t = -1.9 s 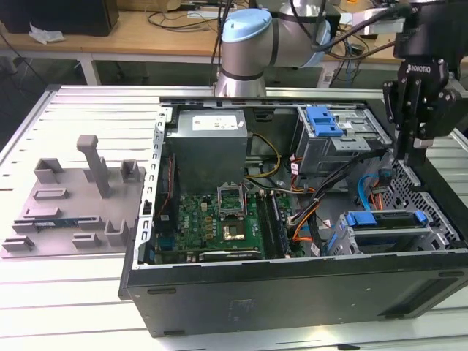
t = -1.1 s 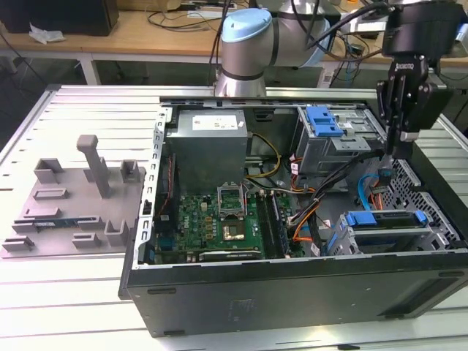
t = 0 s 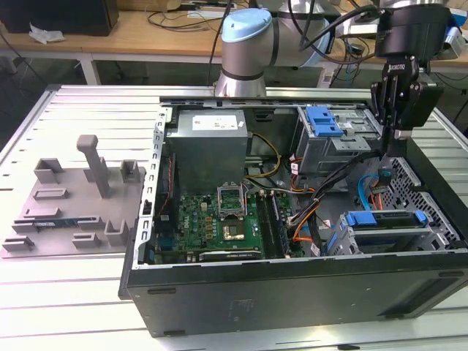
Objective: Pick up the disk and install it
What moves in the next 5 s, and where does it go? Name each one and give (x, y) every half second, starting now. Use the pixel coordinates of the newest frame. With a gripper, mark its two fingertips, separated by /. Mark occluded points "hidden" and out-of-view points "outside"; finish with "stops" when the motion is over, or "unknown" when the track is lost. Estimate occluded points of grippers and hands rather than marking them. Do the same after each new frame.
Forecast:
gripper: (389, 152)/(396, 155) (387, 156)/(394, 159) (386, 160)/(393, 163) (386, 164)/(393, 167) (385, 166)/(392, 170) stops

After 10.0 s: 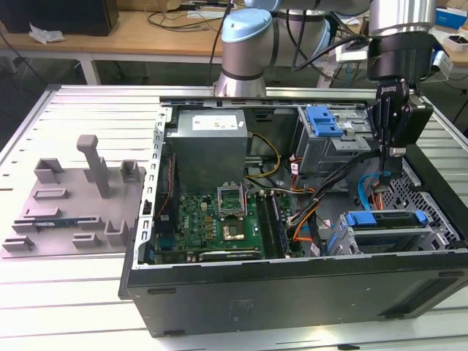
black power connector with colored wires: (384, 182) (386, 180) (387, 180) (390, 183) (396, 188) (400, 194) (403, 200) stops
gripper: (391, 170)/(393, 171) (391, 168)/(393, 169) (392, 170)/(394, 172) (394, 174)/(397, 176) (399, 182)/(402, 184) (404, 191)/(406, 193) (407, 197)/(409, 200) (405, 199)/(407, 202) (404, 199)/(406, 202) (404, 199)/(406, 202) (407, 200)/(409, 203)

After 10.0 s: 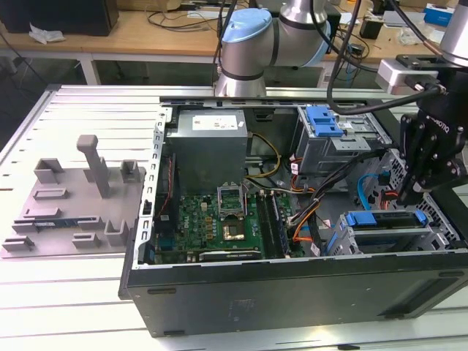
gripper: (408, 196)/(410, 199) (408, 197)/(410, 201) (408, 198)/(410, 201) (408, 198)/(410, 201) (408, 199)/(410, 202) (407, 200)/(409, 204) (407, 201)/(409, 204) (406, 202)/(408, 205) (406, 203)/(408, 206) stops

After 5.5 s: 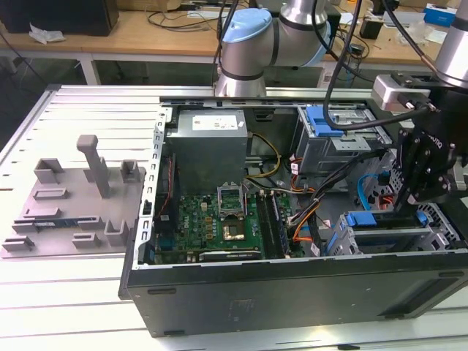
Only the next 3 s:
gripper: (403, 208)/(405, 211) (402, 209)/(404, 212) (402, 211)/(404, 215) (401, 208)/(406, 217) (407, 189)/(421, 211) (410, 181)/(427, 207) (410, 181)/(428, 207)

